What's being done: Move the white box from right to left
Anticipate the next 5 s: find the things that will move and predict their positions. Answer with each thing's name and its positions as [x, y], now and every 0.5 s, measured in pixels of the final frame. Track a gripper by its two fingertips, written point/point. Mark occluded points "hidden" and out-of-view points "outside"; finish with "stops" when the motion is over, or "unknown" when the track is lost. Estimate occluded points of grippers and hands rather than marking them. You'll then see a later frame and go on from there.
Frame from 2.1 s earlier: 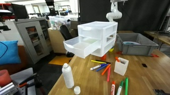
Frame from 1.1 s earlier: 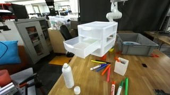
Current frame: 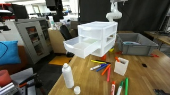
gripper: [58, 22]/[61, 19] [62, 34]/[69, 28] [63, 34]/[71, 28] [85, 36]/[94, 29] [95, 41]/[102, 33] [96, 40]/[103, 32] [106, 50]/[112, 41] [117, 56]/[122, 47] [119, 62]/[124, 53] [118, 66]/[123, 58] [120, 69]/[126, 61]

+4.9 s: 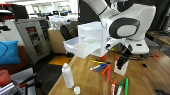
white box pen holder: [121, 66] [121, 66] [121, 66] [121, 66] [121, 66] [121, 66] [121, 66] [120, 66] [121, 66] [121, 66] [123, 63]
marker with orange cap: [120, 63] [120, 63] [120, 63] [120, 63] [120, 63] [120, 63] [119, 63] [119, 63] [119, 62] [119, 62] [121, 59]
gripper: [119, 68]/[125, 61] [120, 69]/[125, 61] [119, 68]/[125, 61] [120, 68]/[125, 60] [119, 67]/[125, 59] [115, 68]/[121, 61] [114, 69]/[120, 62] [116, 67]/[120, 63] [119, 65]/[120, 65] [119, 65]/[120, 65] [122, 62]/[123, 61]

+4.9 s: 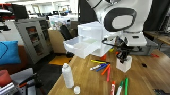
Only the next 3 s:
white box pen holder: [124, 63] [117, 61] [102, 68] [94, 75] [93, 78] [92, 78] [92, 78]
marker with orange cap: [122, 59] [115, 56] [99, 63] [91, 71] [91, 74] [90, 74] [90, 74]
gripper: [122, 62]/[123, 62] [114, 59]/[116, 58] [96, 65]/[97, 64] [87, 73]/[88, 73] [89, 74]/[93, 72] [92, 66]/[104, 61] [92, 65]/[105, 59]

